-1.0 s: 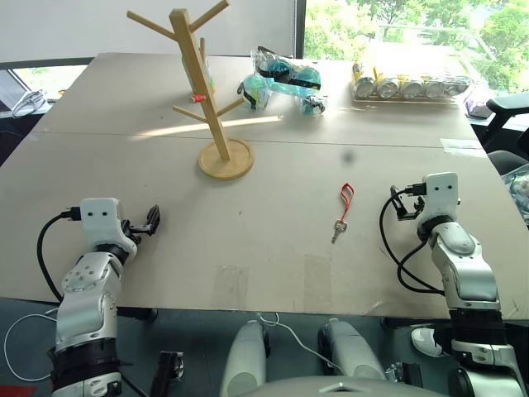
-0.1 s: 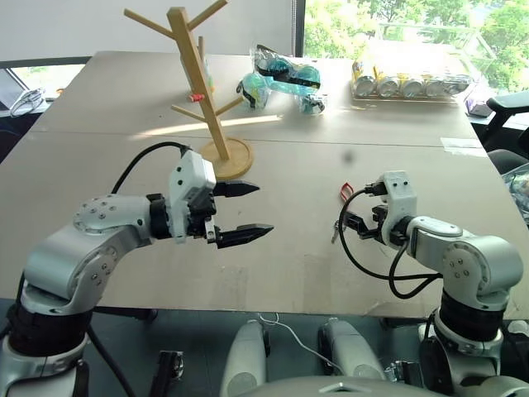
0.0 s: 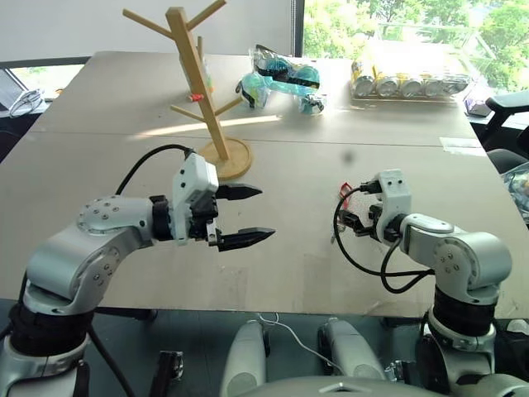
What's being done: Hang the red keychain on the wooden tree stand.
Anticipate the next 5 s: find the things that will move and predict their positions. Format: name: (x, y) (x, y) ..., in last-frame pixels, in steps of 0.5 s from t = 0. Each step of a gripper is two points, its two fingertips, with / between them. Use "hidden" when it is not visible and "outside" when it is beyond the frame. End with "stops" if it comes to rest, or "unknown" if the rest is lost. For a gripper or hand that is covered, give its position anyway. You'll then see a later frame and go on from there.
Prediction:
red keychain with keys: (343, 213) (343, 213) (334, 211) (290, 176) (245, 142) (206, 113) (198, 112) (200, 108) (194, 106) (198, 105) (212, 109)
left gripper: (263, 191)/(275, 231) (260, 192)/(273, 232) (259, 189)/(274, 229) (199, 168)/(226, 200) (138, 148)/(178, 170) (86, 132)/(136, 146) (80, 130)/(131, 145) (76, 125)/(128, 140) (75, 121)/(129, 136) (81, 120)/(134, 136) (80, 114)/(134, 131)
right gripper: (337, 212)/(371, 189) (329, 208)/(359, 190) (331, 201)/(335, 198) (290, 171)/(294, 168) (249, 142)/(253, 138) (212, 116)/(215, 112) (204, 112)/(208, 108) (207, 104)/(210, 100) (202, 104)/(205, 100) (205, 104)/(208, 100) (217, 111)/(221, 107)

